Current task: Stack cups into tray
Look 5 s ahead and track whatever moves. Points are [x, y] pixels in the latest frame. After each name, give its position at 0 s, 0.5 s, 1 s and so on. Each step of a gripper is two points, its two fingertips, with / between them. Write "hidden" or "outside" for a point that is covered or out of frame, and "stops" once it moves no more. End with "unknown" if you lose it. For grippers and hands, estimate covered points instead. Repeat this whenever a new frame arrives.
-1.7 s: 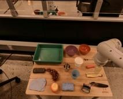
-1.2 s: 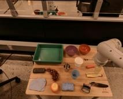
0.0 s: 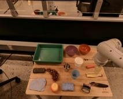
robot's right gripper: [96, 73]/[92, 59] [96, 73]/[92, 59] [94, 73]/[90, 59] [87, 73]/[83, 59] [84, 73]/[79, 59] [84, 73]/[79, 59] [76, 76]/[70, 62] [70, 76]/[65, 63] [68, 76]/[64, 63] [66, 77]/[63, 64] [65, 78]/[63, 65]

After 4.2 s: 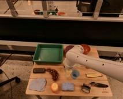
clear pepper grinder with black and silver top: [67, 67] [67, 67] [67, 67] [67, 67] [67, 67] [67, 67] [66, 68] [66, 69] [66, 67] [68, 64] [71, 64]
robot's right gripper: [67, 76]/[63, 63] [65, 77]/[63, 64] [66, 78]/[63, 65] [66, 77]/[64, 65] [67, 77]/[65, 65] [67, 77]/[65, 66] [66, 74]/[65, 70] [66, 71]/[66, 70] [66, 70]/[66, 69] [68, 67]/[68, 67] [72, 66]/[72, 65]

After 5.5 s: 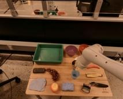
clear pepper grinder with black and silver top: [75, 65] [76, 67] [76, 70] [76, 70] [76, 71] [76, 74] stops
robot's right gripper: [76, 68]/[75, 67] [78, 71]/[78, 70] [77, 73]/[77, 72] [78, 76]/[76, 69] [80, 80]/[75, 66] [80, 80]/[75, 66] [80, 80]/[75, 66] [80, 80]/[75, 66] [82, 82]/[78, 68] [84, 85]/[80, 71] [83, 87]/[79, 73]

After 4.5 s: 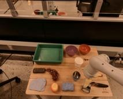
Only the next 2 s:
robot's right gripper: [84, 85]/[80, 71] [83, 87]/[79, 73] [81, 88]/[77, 74] [81, 89]/[76, 75] [81, 88]/[76, 74]

